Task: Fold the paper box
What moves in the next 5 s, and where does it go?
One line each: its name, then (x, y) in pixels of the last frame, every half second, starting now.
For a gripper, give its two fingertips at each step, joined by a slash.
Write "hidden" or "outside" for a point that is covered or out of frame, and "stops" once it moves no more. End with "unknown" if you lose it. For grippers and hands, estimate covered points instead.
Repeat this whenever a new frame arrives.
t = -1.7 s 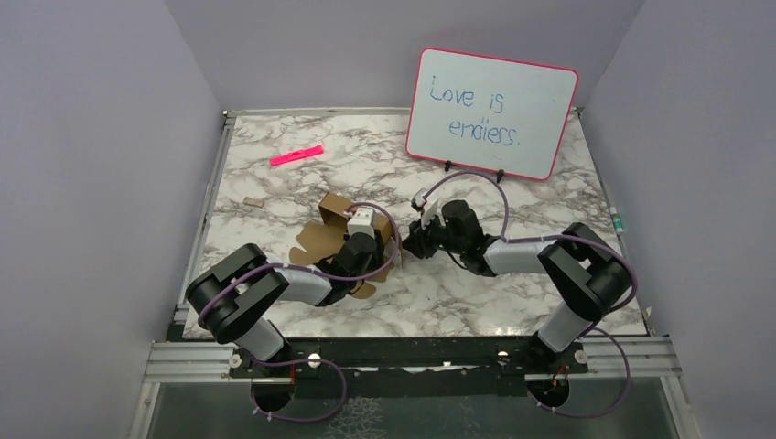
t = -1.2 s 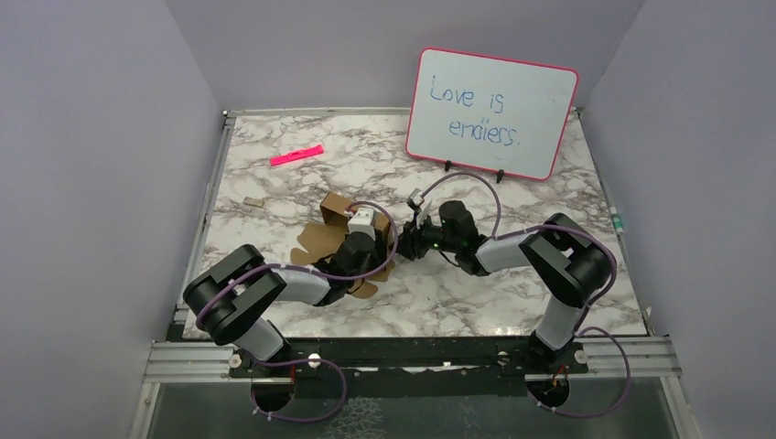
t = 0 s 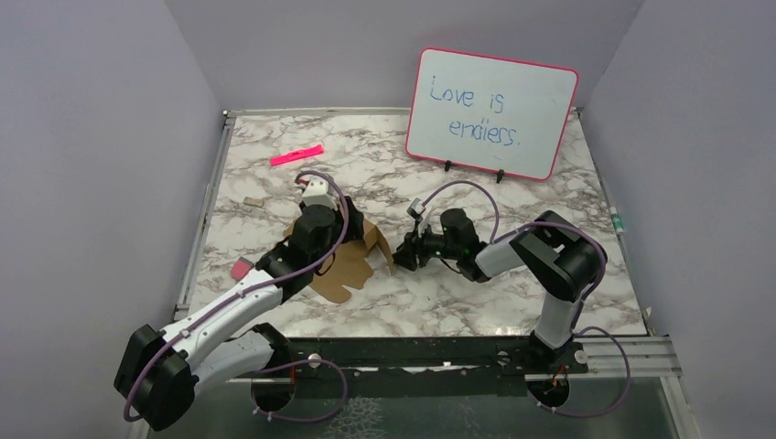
brown cardboard box: (333, 247) (331, 245) (330, 247) (330, 250) (327, 251) (324, 253) (323, 254) (323, 254) (324, 255) (335, 252) (353, 248)
robot's left gripper: (337, 215)/(360, 213) (285, 197)/(309, 187) (304, 193)/(324, 186) (316, 201)/(333, 195) (313, 203)/(332, 197) (316, 206)/(334, 199) (298, 208)/(322, 196) (289, 222)/(315, 208) (292, 221)/(319, 211) (300, 215)/(328, 208) (342, 229)/(369, 230)
robot's right gripper: (389, 259)/(395, 250) (388, 261)/(394, 251) (386, 260)/(392, 250) (380, 253)/(387, 242) (389, 272)/(398, 258) (369, 262)/(380, 248) (375, 263)/(388, 248) (359, 276)/(378, 264) (379, 273)/(384, 271) (405, 234)/(407, 232) (406, 223)/(411, 216)

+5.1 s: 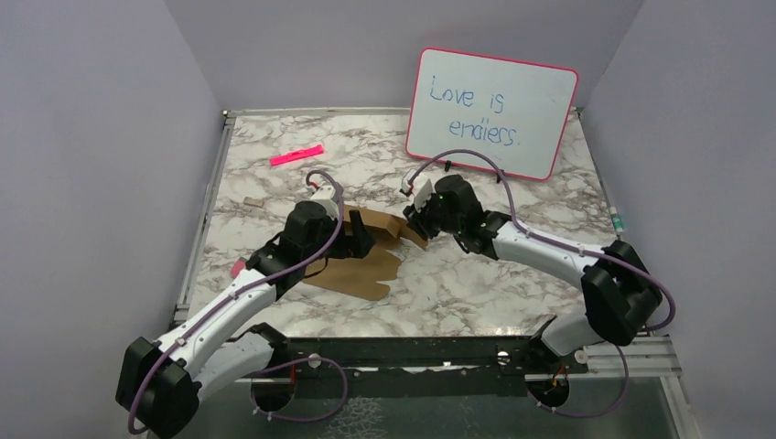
robot's left gripper: (346, 236)/(373, 238) (362, 243)/(390, 251) (367, 247)/(394, 256) (370, 241)/(398, 249) (368, 238)/(392, 243) (369, 240)/(386, 241) stops
robot's right gripper: (408, 224)/(415, 214) (420, 232)/(430, 224) (423, 230)/(425, 229) (422, 232)/(423, 231) (421, 233)/(422, 233) (418, 236)/(419, 235) (402, 246)/(405, 242) (409, 231)/(417, 223) (431, 228)/(441, 223) (402, 243)/(409, 237) (393, 247)/(400, 240)

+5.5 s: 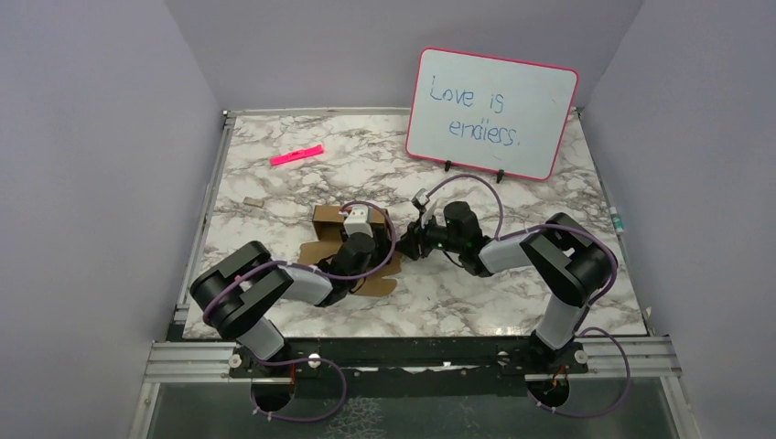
brown cardboard box: (349, 246) (347, 247) (344, 247) (342, 247) (340, 249) (336, 252) (337, 255) (337, 256) (343, 255) (355, 252) (369, 253)
robot's left gripper: (371, 242)/(391, 242) (363, 246)/(386, 246) (357, 237)/(380, 236) (302, 210)/(328, 199) (281, 210)/(306, 196) (303, 213)/(327, 202) (309, 216)/(332, 205) (309, 217)/(331, 206) (309, 220)/(332, 209) (315, 222)/(338, 212) (325, 228)/(347, 219)
robot's right gripper: (393, 246)/(399, 239) (392, 248)/(398, 240) (390, 246)/(395, 238) (388, 244)/(394, 235) (386, 242)/(392, 231) (380, 235)/(387, 221) (385, 246)/(394, 231) (382, 257)/(391, 241) (376, 245)/(388, 230) (377, 234)/(385, 225) (389, 225)/(393, 221)

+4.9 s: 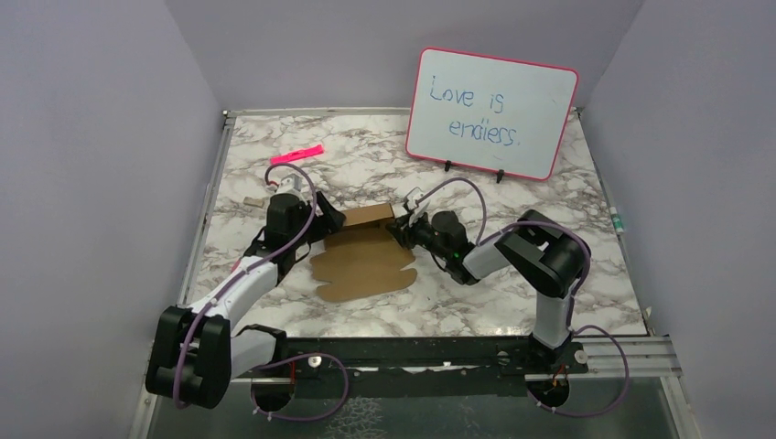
brown cardboard box: (363, 250) (387, 263) (388, 269) (387, 272) (395, 264) stops
robot's left gripper: (322, 225)/(344, 215) (321, 223)/(346, 214) (354, 219)/(380, 215) (374, 223)/(397, 220) (380, 228)/(401, 225) (382, 235)/(403, 232) (381, 239)/(402, 237) (380, 240)/(401, 238) (366, 227)/(393, 227) (357, 223)/(388, 228) (376, 224)/(407, 236)
robot's right gripper: (385, 226)/(390, 221) (397, 227)/(399, 225) (394, 233)/(396, 230) (396, 231)/(399, 228) (403, 224)/(407, 221) (399, 224)/(407, 221) (393, 228)/(400, 223) (402, 222)/(406, 220) (402, 223)/(414, 219) (412, 228)/(434, 222) (435, 221)/(465, 220)

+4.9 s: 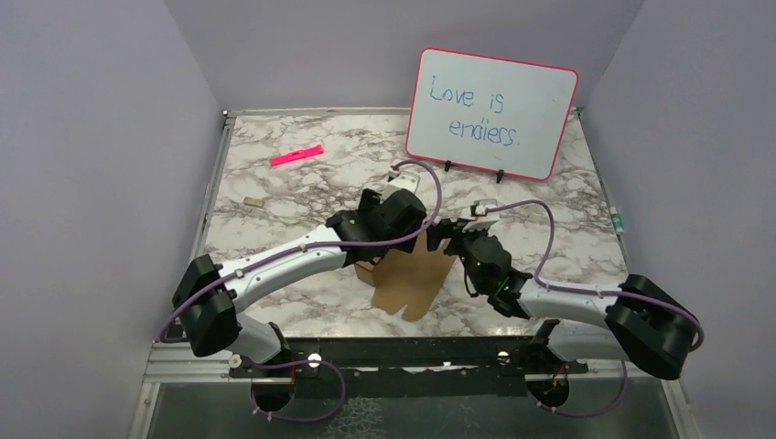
brown cardboard box: (399, 262) (399, 262) (399, 263) (400, 265) (401, 266) (404, 267) (410, 267) (416, 267) stops
robot's left gripper: (372, 222)/(405, 233) (374, 223)/(403, 237) (366, 192)/(398, 197) (378, 195)/(406, 196) (391, 211)/(414, 210) (398, 218)/(419, 217) (398, 231)/(418, 227) (407, 230)/(427, 228) (383, 218)/(411, 219) (375, 219)/(407, 228) (386, 228)/(415, 244)
robot's right gripper: (427, 221)/(457, 218) (443, 233)/(474, 230) (409, 237)/(436, 224) (401, 222)/(424, 211) (399, 224)/(417, 215) (405, 230)/(415, 224) (414, 231)/(419, 229) (423, 226)/(427, 225) (420, 222)/(437, 218) (436, 217)/(461, 213) (472, 224)/(501, 224)

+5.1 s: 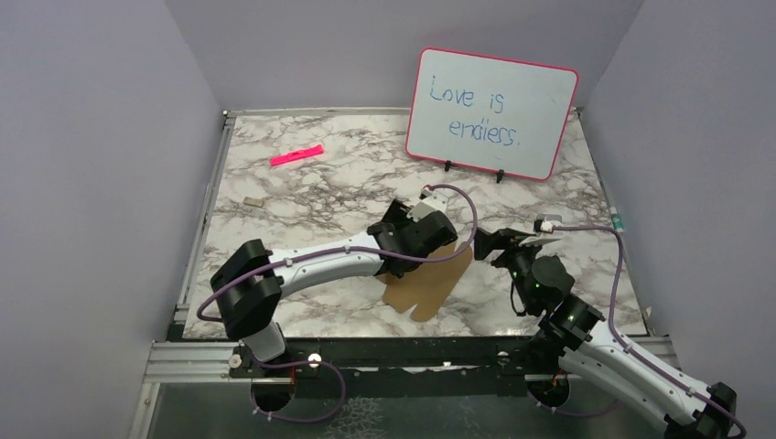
brown cardboard box: (420, 263) (420, 262) (403, 254) (387, 247) (380, 244) (387, 245) (410, 247) (410, 247) (409, 247) (398, 250) (387, 249)
robot's left gripper: (386, 227)/(412, 242) (397, 229)/(403, 235) (387, 226)/(388, 227) (358, 230)/(359, 231) (360, 247)/(363, 246) (366, 255)/(378, 250) (385, 269)/(404, 263) (354, 228)/(385, 223) (318, 197)/(355, 203) (303, 200)/(341, 206) (300, 202)/(337, 208)
robot's right gripper: (475, 226)/(505, 227) (478, 237)/(508, 237) (479, 236)/(510, 236) (482, 223)/(514, 223) (458, 234)/(489, 229) (448, 237)/(478, 230) (423, 223)/(452, 213) (416, 226)/(440, 214) (415, 232)/(426, 225) (404, 230)/(405, 229) (393, 229)/(393, 227)

